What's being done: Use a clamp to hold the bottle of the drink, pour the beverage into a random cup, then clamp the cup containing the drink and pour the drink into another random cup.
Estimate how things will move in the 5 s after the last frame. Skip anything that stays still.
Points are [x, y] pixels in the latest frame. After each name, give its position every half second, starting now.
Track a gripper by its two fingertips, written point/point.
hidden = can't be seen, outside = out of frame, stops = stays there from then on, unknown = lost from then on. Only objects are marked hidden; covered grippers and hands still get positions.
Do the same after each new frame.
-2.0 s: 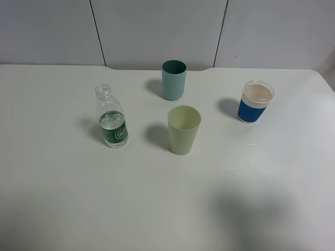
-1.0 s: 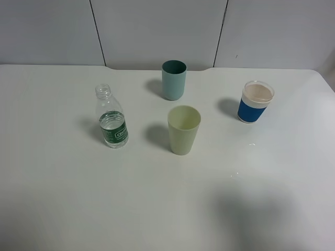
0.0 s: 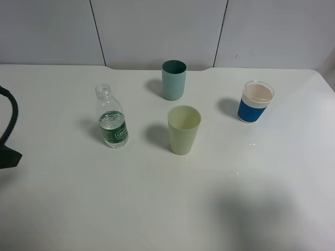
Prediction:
clear bottle with green label: [111, 118] [111, 118] [111, 118] [111, 118] [111, 118] [111, 118] [113, 117] [117, 116] [111, 103] [82, 88] [93, 74]
left gripper: [22, 155]/[0, 136] [63, 154]/[36, 133] [105, 153]/[72, 129] [120, 142]/[87, 121] [128, 140]/[93, 119] [139, 126]/[102, 110] [142, 124]/[108, 111] [137, 121]/[112, 113] [132, 109]/[106, 102] [105, 93]/[74, 86] [112, 87]/[84, 69]

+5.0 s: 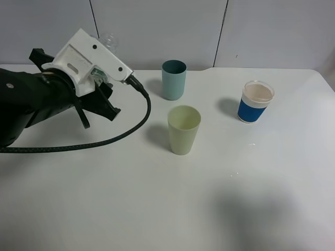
clear bottle with green label: [94, 73] [104, 67] [120, 74] [134, 85] [136, 90] [138, 87] [140, 85] [139, 82] [137, 79] [136, 76] [136, 72]
left gripper: [113, 87]/[85, 68] [123, 82]/[97, 61] [133, 90]/[112, 61] [138, 98]/[128, 66] [137, 101]/[135, 69] [137, 99]/[140, 67] [137, 96]/[145, 65] [136, 94]/[147, 63] [133, 91]/[146, 61] [130, 88]/[146, 59] [130, 85]/[149, 58]

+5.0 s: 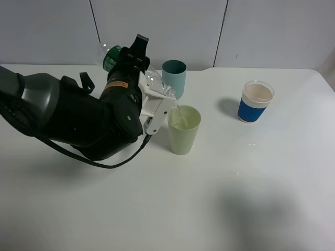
clear bottle with green label: [136, 73] [141, 68] [145, 63] [150, 59] [151, 56] [152, 52] [127, 52] [95, 83] [80, 91] [74, 103] [82, 120]
left gripper: [130, 85]/[148, 59] [133, 80]/[155, 57] [136, 75]/[162, 56] [139, 70]/[168, 54] [151, 70]/[158, 40] [164, 71]/[147, 25] [148, 67]/[114, 49] [119, 92]/[86, 82] [104, 98]/[72, 89] [96, 109]/[67, 101] [102, 125]/[75, 116]

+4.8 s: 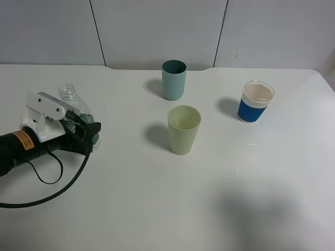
left gripper: [101, 123]/[74, 115] [103, 128]/[76, 120] [104, 122]/[77, 113] [105, 125]/[79, 116] [111, 130]/[75, 113] [112, 134]/[72, 113] [99, 137]/[61, 115] [88, 131]/[49, 112] [73, 107]/[27, 93] [18, 57]/[1, 47] outside

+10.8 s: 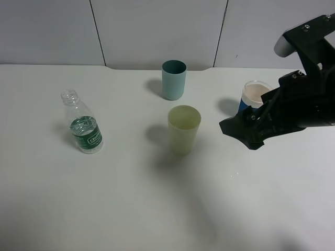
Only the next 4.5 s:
right gripper: [220, 124]/[262, 96] [210, 138]/[249, 111] [200, 150]/[236, 123] [194, 153]/[227, 126] [181, 151]/[212, 122] [174, 148]/[203, 118] [174, 157]/[203, 128] [169, 149]/[198, 121] [167, 143]/[196, 119] [171, 140]/[196, 122]

